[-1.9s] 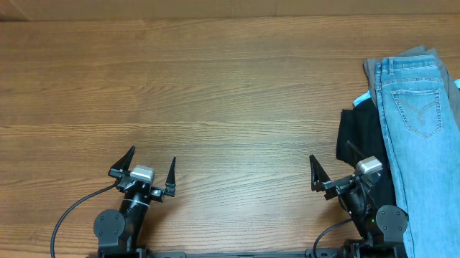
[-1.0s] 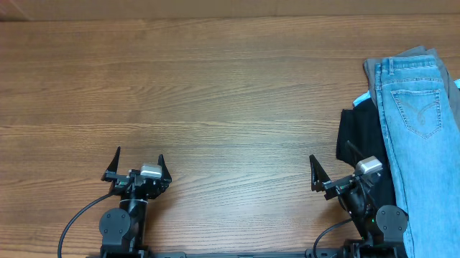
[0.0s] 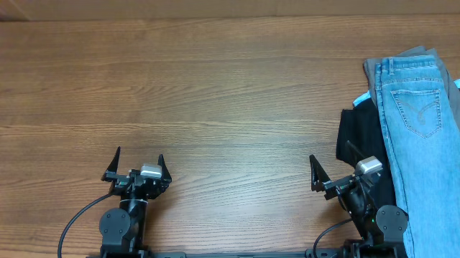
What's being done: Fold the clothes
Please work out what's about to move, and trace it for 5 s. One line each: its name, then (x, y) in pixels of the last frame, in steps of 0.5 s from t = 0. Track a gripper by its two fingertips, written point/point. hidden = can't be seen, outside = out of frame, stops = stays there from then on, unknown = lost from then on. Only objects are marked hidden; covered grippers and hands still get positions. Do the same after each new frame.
robot's right gripper: (310, 157)/(345, 143) (300, 169)/(328, 145) (299, 193)/(318, 156) (326, 124)/(359, 106) (357, 34)/(396, 42) (380, 39)/(420, 45) (374, 73)/(410, 74) (367, 89)/(399, 86) (369, 90)/(398, 86) (374, 93)/(397, 89) (374, 93)/(398, 90)

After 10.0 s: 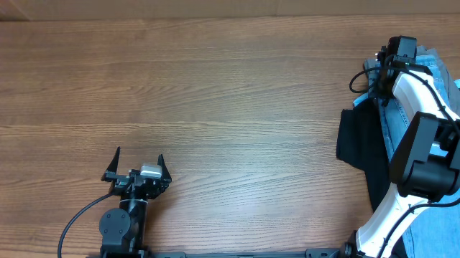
blue jeans: (427, 168) (427, 168) (427, 168) (404, 162) (365, 152) (326, 142) (292, 141) (261, 146) (249, 148) stops
robot's right gripper: (376, 90)/(395, 89) (375, 91)/(395, 90) (386, 91)/(392, 91) (395, 87)/(396, 87) (419, 39)/(421, 40) outside (155, 59)/(156, 58) (139, 50)/(173, 38) (213, 15)/(254, 12) (313, 26)/(352, 36) (408, 34)/(450, 56)

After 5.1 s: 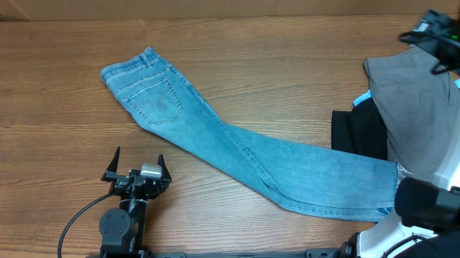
robot's left gripper: (119, 148)/(159, 155) (119, 148)/(159, 155) (166, 149)/(198, 173) (167, 147)/(201, 173) (147, 131)/(186, 149) (153, 118)/(189, 130) (157, 102)/(191, 98) (178, 95)/(214, 92) (163, 104)/(192, 90) (171, 99)/(200, 87) (165, 100)/(194, 91)
robot's right gripper: (424, 40)/outside (439, 45)/outside stops

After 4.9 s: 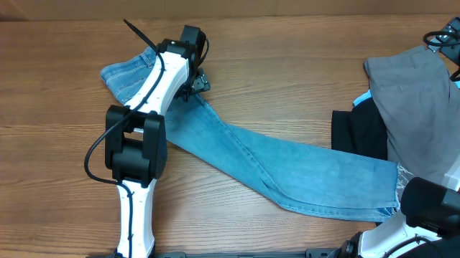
blue jeans: (249, 148) (249, 148) (237, 151) (226, 153) (220, 153) (220, 154) (219, 155) (214, 155) (207, 154) (200, 154) (177, 160)
robot's left gripper: (166, 99)/(195, 89) (156, 104)/(186, 98) (138, 115)/(168, 108) (119, 114)/(149, 104) (137, 105)/(166, 92) (140, 113)/(169, 102) (147, 115)/(149, 114) (141, 102)/(141, 102) (130, 93)/(130, 93) (105, 98)/(106, 98) (75, 137)/(76, 137)

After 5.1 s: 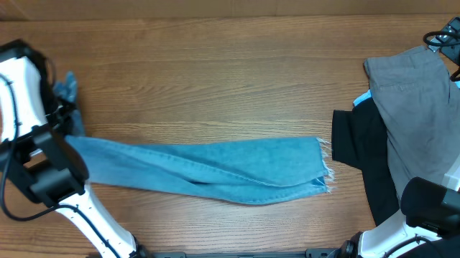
blue jeans: (171, 162) (165, 164) (164, 166) (164, 166) (164, 166) (166, 154) (167, 141) (149, 143) stops
robot's left gripper: (66, 143)/(68, 141) (47, 156)/(68, 131) (62, 123)/(87, 97) (70, 128)/(99, 110) (75, 124)/(77, 122) (68, 84)/(69, 84) (86, 43)/(87, 43) outside/(18, 91) (13, 118)/(32, 86) (62, 92)/(90, 70) (81, 95)/(113, 83)
robot's right gripper: (439, 45)/outside (439, 44)/outside (439, 44)/outside (439, 44)/outside (439, 44)/outside (439, 44)/outside (439, 45)/outside (439, 44)/outside (439, 44)/outside (440, 43)/outside (422, 36)/(456, 64)

